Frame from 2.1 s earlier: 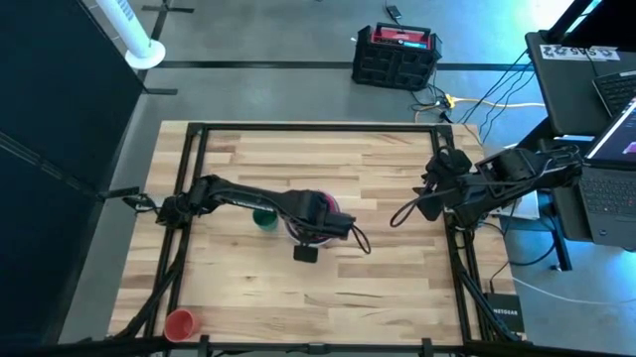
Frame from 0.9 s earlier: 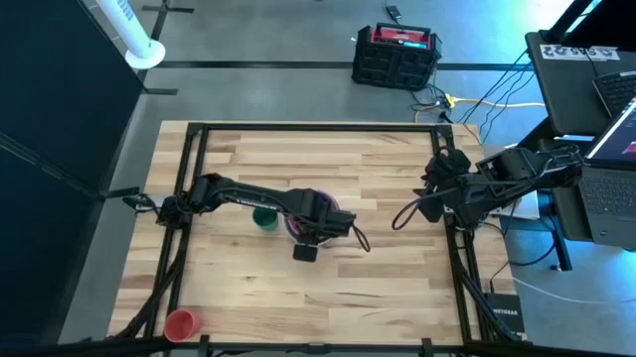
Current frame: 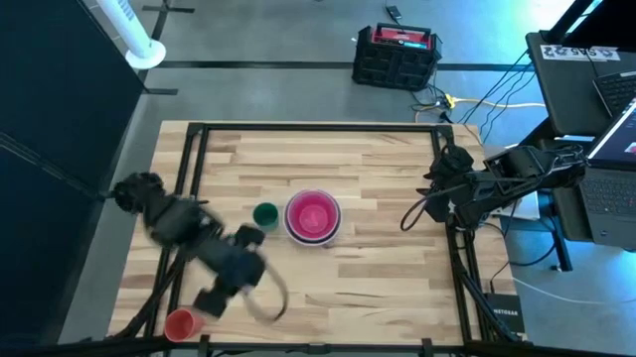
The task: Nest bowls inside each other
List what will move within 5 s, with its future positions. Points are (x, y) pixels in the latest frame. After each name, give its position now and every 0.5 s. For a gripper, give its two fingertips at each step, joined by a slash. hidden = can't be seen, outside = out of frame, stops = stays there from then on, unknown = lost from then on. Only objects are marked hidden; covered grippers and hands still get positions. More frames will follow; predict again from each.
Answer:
red cup: (183, 324) hidden hidden hidden (184, 324) (192, 322) (226, 269) (253, 217) (260, 207) (262, 211) (263, 214)
robot's left gripper: (254, 279)/(248, 291) (189, 324)/(185, 337) (192, 319)/(189, 330) (185, 313)/(182, 324) (189, 312)/(186, 322) (192, 312)/(192, 313) (238, 268)/(238, 268) (256, 195)/(256, 195) (258, 199)/(258, 199) (264, 201)/(264, 201) (264, 208)/(264, 208)
robot's right gripper: (417, 190)/(423, 177) (417, 188)/(423, 176) (413, 189)/(419, 177) (412, 191)/(418, 179) (412, 192)/(418, 180) (411, 192)/(417, 180) (410, 192)/(416, 180) (404, 198)/(409, 186) stops

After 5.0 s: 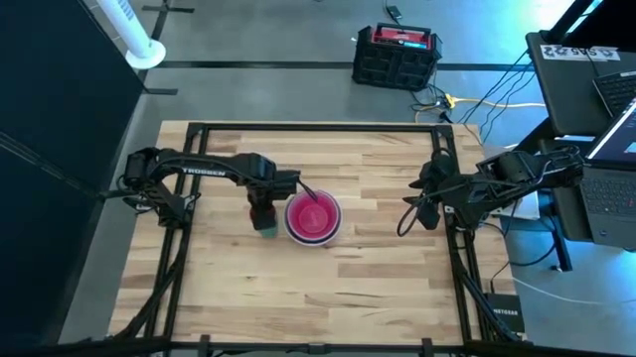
robot's left gripper: (264, 208)/(264, 208) (266, 207)/(267, 208) (262, 208)/(262, 213) (267, 205)/(267, 210) (270, 203)/(270, 208) (262, 210)/(262, 210) (249, 188)/(249, 188) (246, 183)/(246, 183) (246, 182)/(246, 182) (252, 186)/(252, 186) (232, 187)/(232, 187)
robot's right gripper: (403, 199)/(409, 187) (403, 199)/(409, 187) (403, 199)/(409, 187) (403, 199)/(409, 187) (405, 197)/(410, 186) (419, 180)/(419, 180) (449, 144)/(449, 144) (483, 125)/(483, 125) (469, 143)/(469, 143) (435, 175)/(435, 175) (416, 183)/(416, 183)

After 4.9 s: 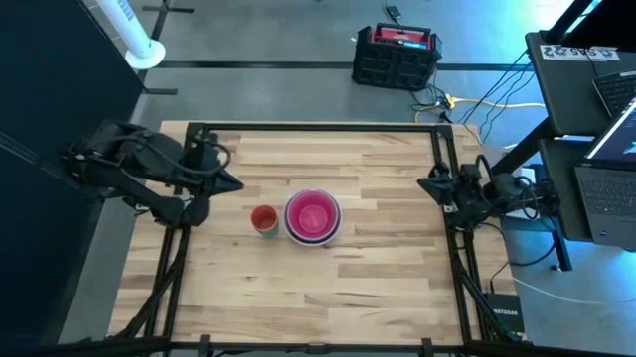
robot's left gripper: (243, 187)/(243, 187) (202, 188)/(202, 188) (218, 211)/(218, 211) (235, 224)/(235, 224) (236, 232)/(236, 232) (244, 220)/(244, 220) (253, 202)/(253, 202) (254, 198)/(254, 198) (254, 198)/(254, 198) (254, 198)/(254, 198) (255, 205)/(255, 205)
robot's right gripper: (417, 181)/(417, 181) (415, 190)/(415, 190) (415, 193)/(415, 193) (415, 193)/(415, 193) (415, 196)/(415, 196) (414, 194)/(414, 194) (409, 196)/(409, 196) (404, 201)/(404, 200) (403, 216)/(403, 216) stops

